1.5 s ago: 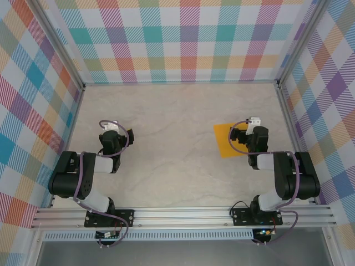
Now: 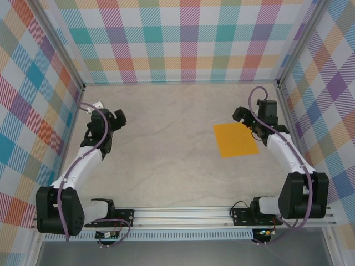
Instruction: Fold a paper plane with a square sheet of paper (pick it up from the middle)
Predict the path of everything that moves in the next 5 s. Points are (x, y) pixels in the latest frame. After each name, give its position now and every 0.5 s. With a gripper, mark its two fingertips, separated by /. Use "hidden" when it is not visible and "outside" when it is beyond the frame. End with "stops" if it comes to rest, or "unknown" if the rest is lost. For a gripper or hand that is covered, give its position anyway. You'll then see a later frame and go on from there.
orange square paper sheet: (236, 140) (224, 145) (213, 150) (201, 159) stops
robot's left gripper: (99, 121)/(118, 113) (105, 130)/(123, 121) (108, 132)/(126, 124) (110, 134)/(128, 125) (111, 133)/(129, 125) (112, 134)/(130, 126) stops
robot's right gripper: (237, 113)/(254, 122) (227, 132)/(241, 144) (216, 132)/(230, 143) (188, 151)/(204, 161) (190, 151)/(209, 150) (191, 156)/(209, 152) (191, 157)/(209, 154) (192, 158)/(209, 154) (192, 157)/(209, 154) (192, 162)/(211, 158) (194, 161)/(209, 159)

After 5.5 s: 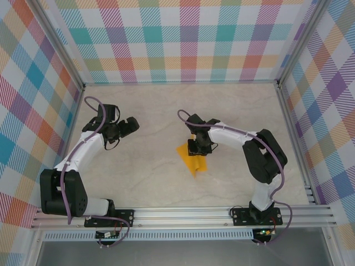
orange square paper sheet: (194, 155) (180, 151) (185, 153) (190, 154) (194, 154) stops
robot's left gripper: (120, 135)/(136, 126) (141, 140)/(152, 133) (164, 147)/(171, 143) (171, 151)/(177, 147) (173, 151)/(179, 148) (179, 149)/(183, 147) (180, 147)/(184, 145) (182, 148)/(185, 146) stops
robot's right gripper: (192, 155)/(197, 155) (180, 149)/(183, 151) (186, 153)/(190, 155) (189, 151)/(199, 154) (196, 152)/(206, 154) (200, 151)/(209, 155) stops

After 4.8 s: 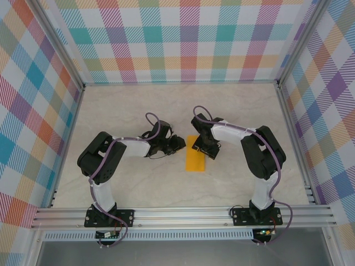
robot's left gripper: (184, 147)/(186, 146) (183, 147)/(186, 146) (183, 147)/(186, 146) (188, 147)/(189, 146) (190, 150)/(191, 150) stops
robot's right gripper: (198, 151)/(209, 157) (198, 151)/(209, 157) (198, 150)/(209, 157) (198, 150)/(209, 157) (198, 150)/(209, 157) (197, 148)/(209, 155) (195, 141)/(198, 143) (197, 150)/(199, 151) (198, 151)/(200, 153) stops

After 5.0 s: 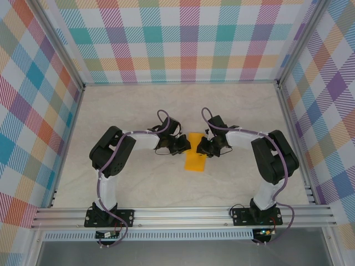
robot's right gripper: (198, 153)/(200, 154) (195, 160)/(197, 161) (198, 164)/(200, 165) (200, 166)/(202, 167) (203, 171)/(205, 171) (202, 157)/(204, 157) (199, 152)/(201, 152) (208, 150)/(209, 151) (200, 145)/(201, 146) (203, 141)/(204, 142) (202, 138)/(203, 138)

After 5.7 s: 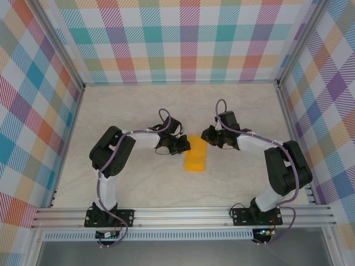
orange square paper sheet: (196, 153) (196, 153) (196, 153) (196, 153) (196, 153) (194, 154) (189, 152) (182, 151) stops
robot's left gripper: (189, 151)/(190, 151) (189, 151)/(189, 151) (189, 151)/(190, 151) (189, 151)/(190, 151) (189, 151)/(190, 151) (187, 152)/(188, 152) (181, 149)/(183, 148) (166, 156)/(168, 155) (174, 153)/(175, 152) (182, 154)/(183, 154) (185, 159)/(185, 159)
robot's right gripper: (202, 137)/(203, 138) (200, 159)/(201, 160) (201, 161)/(202, 162) (199, 164)/(200, 164) (205, 172)/(206, 172) (201, 160)/(202, 161) (192, 163)/(194, 163) (178, 159)/(179, 160) (186, 148)/(187, 149) (186, 153)/(186, 153) (186, 153)/(186, 153)

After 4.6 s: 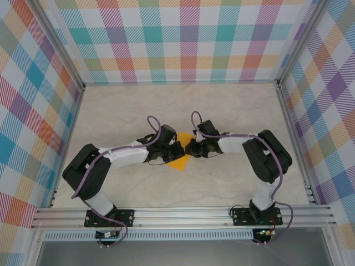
robot's left gripper: (183, 155)/(184, 155) (185, 159)/(185, 159) (185, 160)/(185, 160) (185, 161)/(185, 161) (186, 160)/(186, 160) (185, 161)/(185, 161) (185, 161)/(185, 161) (185, 161)/(185, 161) (185, 161)/(185, 161) (188, 156)/(188, 156) (191, 155)/(191, 155)
robot's right gripper: (185, 153)/(186, 153) (186, 153)/(187, 153) (185, 153)/(186, 154) (186, 152)/(186, 153) (185, 153)/(186, 153) (186, 152)/(187, 152) (191, 143)/(192, 143) (196, 134)/(196, 134) (189, 142)/(190, 142) (190, 146)/(191, 146) (190, 146)/(191, 146)

